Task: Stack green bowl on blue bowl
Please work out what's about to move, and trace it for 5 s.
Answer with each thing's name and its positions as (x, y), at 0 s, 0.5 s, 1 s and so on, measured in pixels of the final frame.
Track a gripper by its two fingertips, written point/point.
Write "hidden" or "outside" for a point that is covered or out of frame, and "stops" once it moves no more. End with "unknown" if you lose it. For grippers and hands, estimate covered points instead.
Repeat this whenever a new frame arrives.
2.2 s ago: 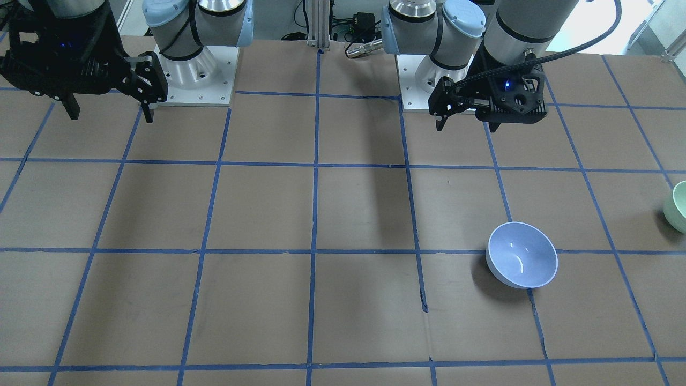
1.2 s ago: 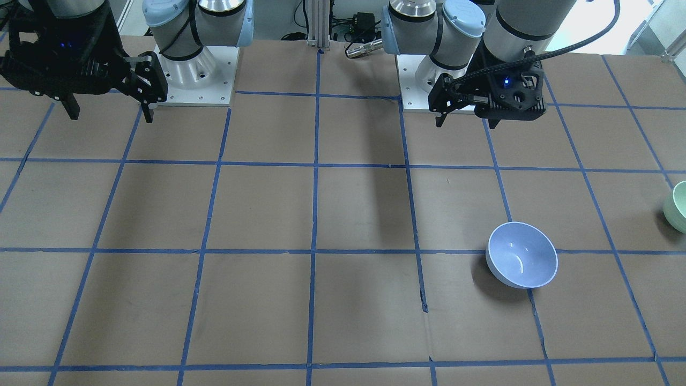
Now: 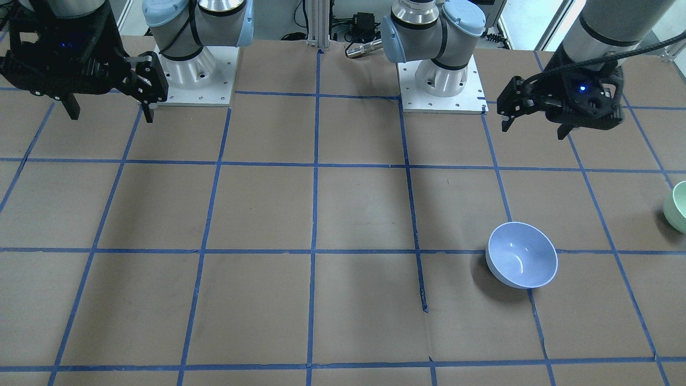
robot's left gripper: (556, 137)/(505, 129) (608, 144)/(559, 130) (655, 156)/(609, 136) outside/(646, 134) outside/(666, 140) outside/(676, 154) outside/(675, 169) outside/(673, 179) outside/(667, 181) outside/(664, 183) outside/(667, 187)

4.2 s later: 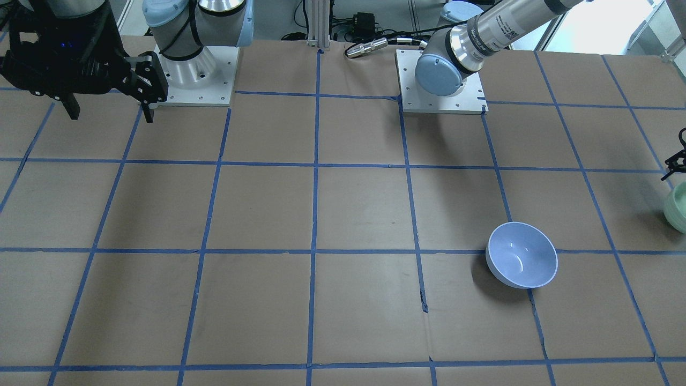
green bowl: (684, 208) (684, 208) (685, 209) (685, 209) (685, 208) (683, 211) (675, 223) (667, 236) (651, 246) (609, 248) (566, 251)
robot's left gripper: outside/(665, 181) outside/(665, 184) (685, 205)/(669, 191) (678, 199)/(675, 196) (678, 199)/(675, 196) (678, 192)/(675, 190) (682, 191)/(680, 189) (674, 202)/(672, 200) (613, 220)/(611, 218) (537, 228)/(535, 226) (520, 228)/(518, 226)

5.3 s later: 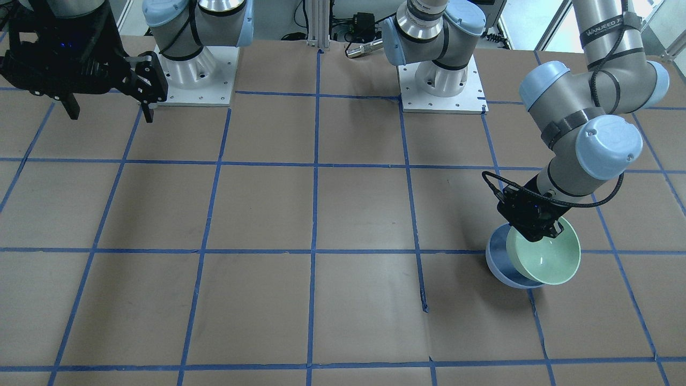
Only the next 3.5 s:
green bowl: (543, 252) (536, 252) (529, 251) stops
robot's left gripper: (515, 226)/(513, 225) (509, 225)/(504, 220) (523, 227)/(493, 202) (528, 207)/(484, 191) (512, 178)/(465, 175) (496, 153)/(447, 153) (488, 133)/(437, 131) (487, 133)/(437, 129)

